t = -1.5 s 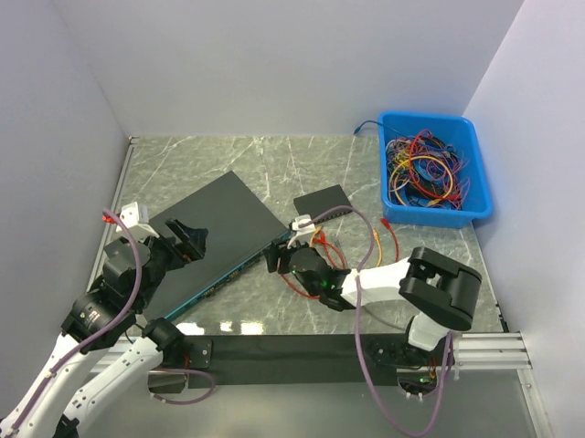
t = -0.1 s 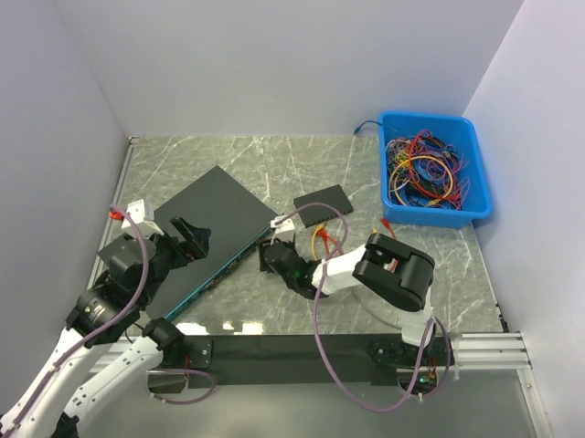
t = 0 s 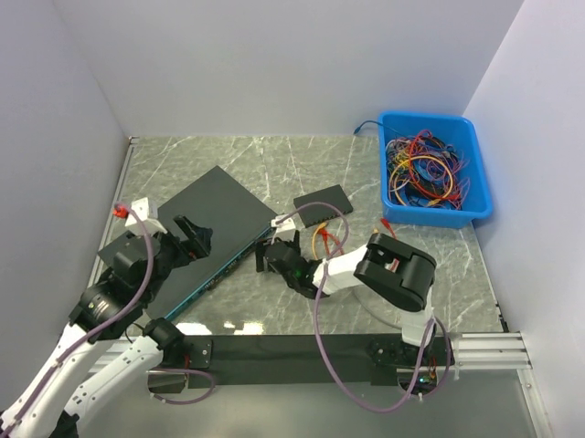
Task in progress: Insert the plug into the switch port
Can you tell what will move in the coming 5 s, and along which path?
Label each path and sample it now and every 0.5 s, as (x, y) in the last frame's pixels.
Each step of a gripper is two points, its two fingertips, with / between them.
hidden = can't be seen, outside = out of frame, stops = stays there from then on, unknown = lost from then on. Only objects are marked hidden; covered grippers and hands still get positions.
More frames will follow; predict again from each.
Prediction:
yellow ethernet cable: (347, 255) (347, 255) (347, 255) (345, 258) (326, 260) (303, 273) (291, 282) (288, 284) (286, 284) (279, 281) (278, 276)
robot's left gripper: (179, 238)/(210, 229) (182, 238)/(213, 229) (181, 238)/(211, 229) (181, 238)/(212, 229) (199, 235)/(227, 228) (234, 235)/(254, 231) (245, 235)/(257, 235) (249, 239)/(258, 239) (254, 239)/(255, 239) (247, 246)/(248, 246) (241, 246)/(241, 246)
robot's right gripper: (258, 253)/(280, 247) (266, 252)/(293, 245) (300, 240)/(323, 240) (307, 249)/(310, 249) (293, 244)/(293, 244) (281, 280)/(281, 280) (271, 294)/(271, 294) (270, 287)/(270, 287) (268, 288)/(268, 288) (258, 266)/(281, 248) (248, 263)/(264, 252)

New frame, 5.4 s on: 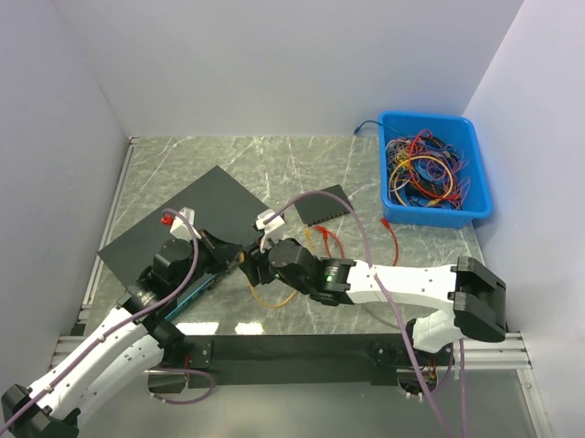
yellow ethernet cable: (278, 276) (278, 276) (278, 276) (275, 280) (266, 291) (256, 299) (252, 297) (250, 297) stops
robot's left gripper: (240, 246)/(240, 246) (238, 246)/(238, 246) (238, 246)/(238, 246) (214, 248)/(232, 239) (171, 243)/(193, 221) (176, 249)/(196, 227) (166, 231)/(193, 215) (170, 231)/(198, 218) stops
robot's right gripper: (240, 266)/(255, 256) (236, 266)/(247, 259) (237, 259)/(241, 257) (240, 262)/(242, 261) (226, 307)/(227, 305) (205, 312)/(207, 310) (209, 304)/(210, 303) (207, 302)/(209, 301) stops

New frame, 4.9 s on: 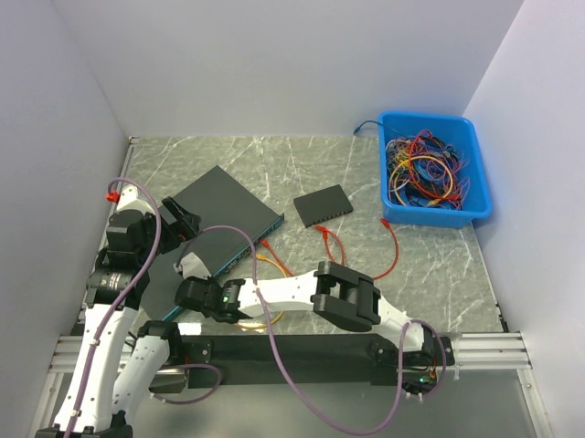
yellow ethernet cable: (247, 297) (247, 297) (243, 293) (240, 286) stops
robot's left gripper: (170, 231)/(198, 217) (171, 231)/(198, 217) (171, 229)/(198, 216) (171, 229)/(198, 216) (163, 220)/(189, 203) (132, 191)/(150, 171) (132, 203)/(145, 186) (133, 208)/(144, 193) (138, 206)/(141, 202) (143, 204)/(143, 204) (145, 201)/(145, 201)
robot's right gripper: (208, 298)/(209, 297) (207, 297)/(208, 296) (199, 291)/(200, 290) (181, 288)/(206, 275) (209, 282)/(235, 270) (198, 296)/(220, 282) (203, 300)/(221, 288) (202, 299)/(215, 291) (206, 295)/(206, 295) (204, 296)/(204, 296) (200, 297)/(200, 297)

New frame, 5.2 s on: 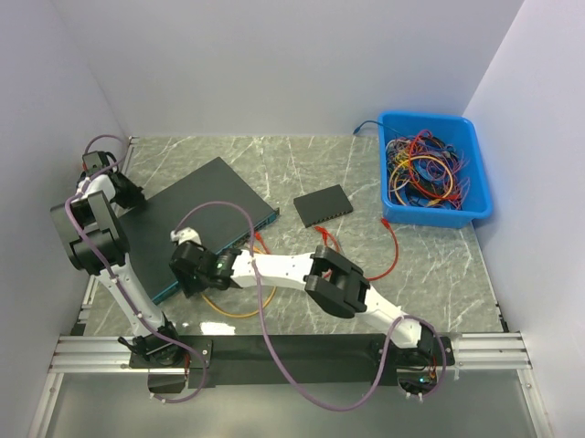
small black network switch: (323, 205) (323, 205) (323, 205) (323, 205) (323, 205) (323, 205) (323, 205) (323, 205) (321, 206) (314, 211) (304, 219)
robot's left gripper: (145, 202)/(146, 201) (143, 201)/(153, 190) (143, 202)/(154, 189) (174, 173)/(191, 165) (177, 181)/(194, 174) (177, 183)/(194, 176) (232, 191)/(248, 187) (290, 215)/(305, 213) (298, 216)/(312, 214) (292, 228)/(306, 226) (300, 260)/(314, 259)
robot's right gripper: (185, 289)/(200, 281) (200, 299)/(222, 284) (230, 260)/(256, 249) (321, 225)/(343, 226) (343, 229)/(354, 231) (337, 239)/(350, 240) (337, 207)/(359, 212) (334, 199)/(354, 208) (329, 197)/(347, 206) (315, 205)/(336, 210) (307, 218)/(328, 220)

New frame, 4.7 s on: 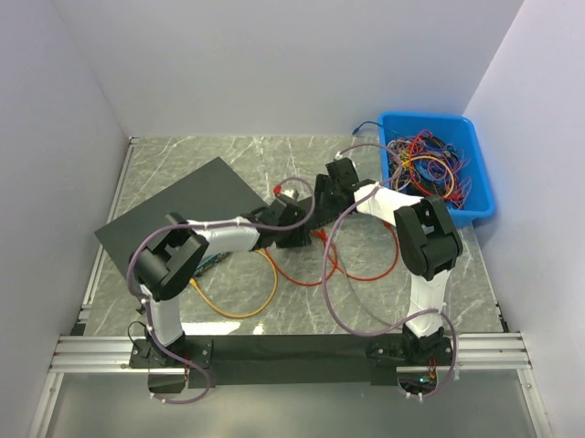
red ethernet cable: (364, 255) (362, 258) (362, 258) (362, 258) (363, 259) (365, 262) (372, 264) (379, 266) stops
grey ethernet cable: (363, 297) (363, 297) (363, 297) (363, 297) (363, 297) (363, 297) (363, 297) (363, 297) (364, 296) (359, 300) (345, 311)
robot's left gripper: (296, 243)/(310, 242) (297, 261)/(311, 260) (289, 258)/(305, 257) (292, 250)/(306, 249) (316, 276)/(330, 277) (291, 299)/(301, 299) (252, 308)/(273, 306) (257, 295)/(278, 294) (260, 294)/(281, 292) (269, 273)/(286, 272) (278, 244)/(287, 244)
robot's right gripper: (312, 208)/(333, 212) (305, 226)/(327, 227) (325, 232)/(350, 233) (334, 253)/(347, 253) (337, 253)/(341, 253) (340, 245)/(341, 245) (336, 244)/(343, 244) (333, 249)/(346, 249) (337, 244)/(337, 244) (325, 229)/(325, 229) (304, 266)/(304, 266)

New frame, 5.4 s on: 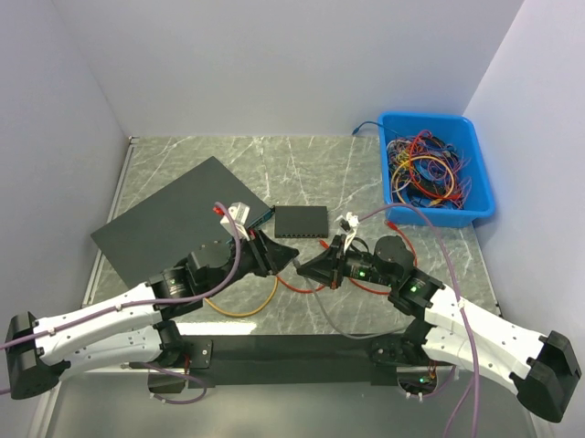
grey ethernet cable: (342, 312) (340, 313) (341, 312) (340, 313) (339, 314) (339, 314) (341, 314) (353, 309) (363, 305) stops
robot's left gripper: (288, 249)/(297, 250) (296, 249)/(296, 249) (297, 248)/(297, 248) (296, 251)/(296, 251) (296, 253)/(296, 253) (296, 252)/(296, 253) (294, 252)/(297, 252) (280, 238)/(304, 236) (294, 189)/(315, 185) (283, 206)/(305, 202) (280, 220)/(302, 216)
robot's right gripper: (298, 269)/(298, 269) (297, 270)/(297, 270) (299, 267)/(299, 267) (300, 253)/(307, 246) (294, 269)/(299, 263) (294, 270)/(298, 266) (294, 269)/(295, 268) (322, 248)/(324, 247) (340, 246)/(342, 246) (342, 247)/(344, 247) (336, 253)/(338, 253)

